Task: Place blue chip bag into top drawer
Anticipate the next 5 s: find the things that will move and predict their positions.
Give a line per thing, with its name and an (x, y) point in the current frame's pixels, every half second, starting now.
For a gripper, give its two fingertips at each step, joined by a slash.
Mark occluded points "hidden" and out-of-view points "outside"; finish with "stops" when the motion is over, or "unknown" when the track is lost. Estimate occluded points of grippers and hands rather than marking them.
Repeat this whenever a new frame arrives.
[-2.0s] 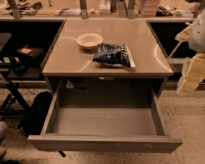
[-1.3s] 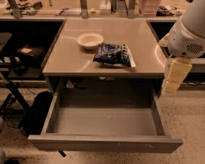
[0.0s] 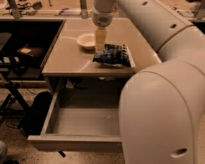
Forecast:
blue chip bag: (114, 56) (114, 56) (114, 56) (114, 56) (114, 56) (113, 55) (112, 54) (113, 51) (120, 46) (118, 27) (90, 11)
robot gripper with yellow fingers: (99, 52)/(102, 25) (104, 53)/(105, 26) (120, 58)/(117, 29) (120, 58)/(119, 31) (121, 59)/(121, 31) (118, 61)/(117, 38) (116, 58)/(116, 43) (117, 54)/(118, 44) (124, 49)/(125, 40) (124, 32)/(127, 21) (99, 17)/(103, 9)

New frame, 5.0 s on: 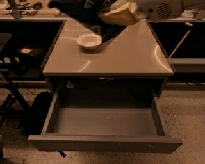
blue chip bag: (90, 11) (82, 27) (98, 46) (132, 73) (156, 95) (153, 99) (145, 106) (128, 123) (125, 126) (121, 125) (113, 122)
robot gripper with yellow fingers: (99, 17)/(103, 9) (90, 34)/(94, 25) (105, 53)/(110, 36) (138, 79)/(144, 64) (161, 102)/(169, 88) (157, 105)/(165, 91) (148, 111)/(154, 99) (131, 128)/(135, 116) (127, 129)/(131, 118) (123, 128)/(127, 117) (115, 125)/(119, 114)

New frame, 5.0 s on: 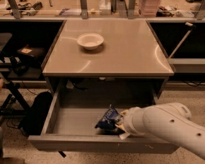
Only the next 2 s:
blue chip bag: (113, 122) (105, 115) (102, 113) (102, 114) (102, 115)
robot gripper with yellow fingers: (115, 125)/(119, 114) (106, 118)/(110, 108) (103, 117)/(107, 105) (102, 118)/(107, 105) (101, 120)/(108, 104)

